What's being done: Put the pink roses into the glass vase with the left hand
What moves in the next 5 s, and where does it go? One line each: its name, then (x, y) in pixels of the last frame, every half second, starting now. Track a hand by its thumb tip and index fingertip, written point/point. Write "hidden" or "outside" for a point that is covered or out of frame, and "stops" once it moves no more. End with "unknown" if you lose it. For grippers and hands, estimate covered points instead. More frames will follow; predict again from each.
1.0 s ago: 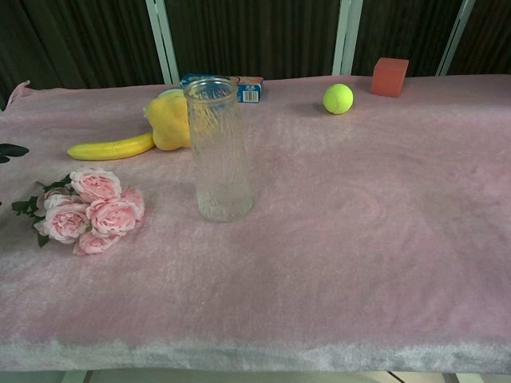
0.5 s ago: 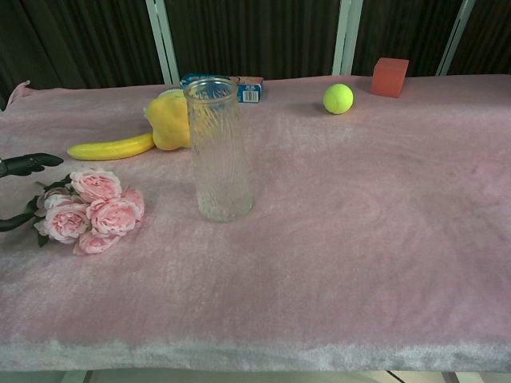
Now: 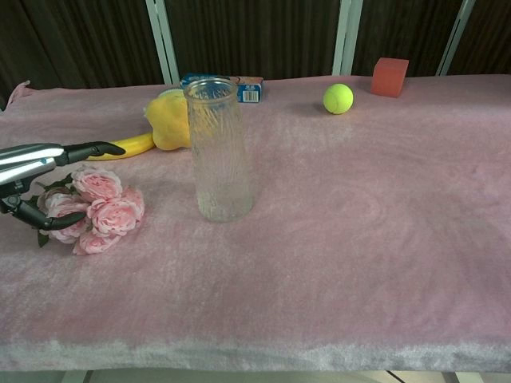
pink rose bouquet: (84, 211) (85, 219) (74, 208) (61, 153) (27, 46) (27, 9) (131, 15) (207, 25) (186, 34) (166, 28) (176, 49)
left robot hand: (85, 215)/(125, 152) (88, 245)/(129, 188) (81, 224)/(108, 183) (73, 193)/(100, 151) outside outside outside outside outside outside outside

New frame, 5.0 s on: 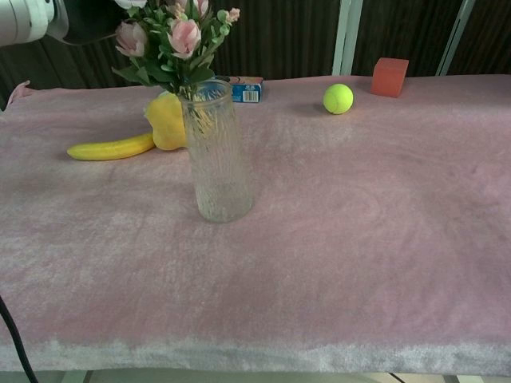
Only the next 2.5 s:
pink rose bouquet: (176, 49) (181, 52) (188, 51) (192, 50) (199, 53) (195, 51)
left robot hand: outside (169, 3)/(193, 11) outside outside (168, 2)/(196, 10) (84, 1)/(114, 10)

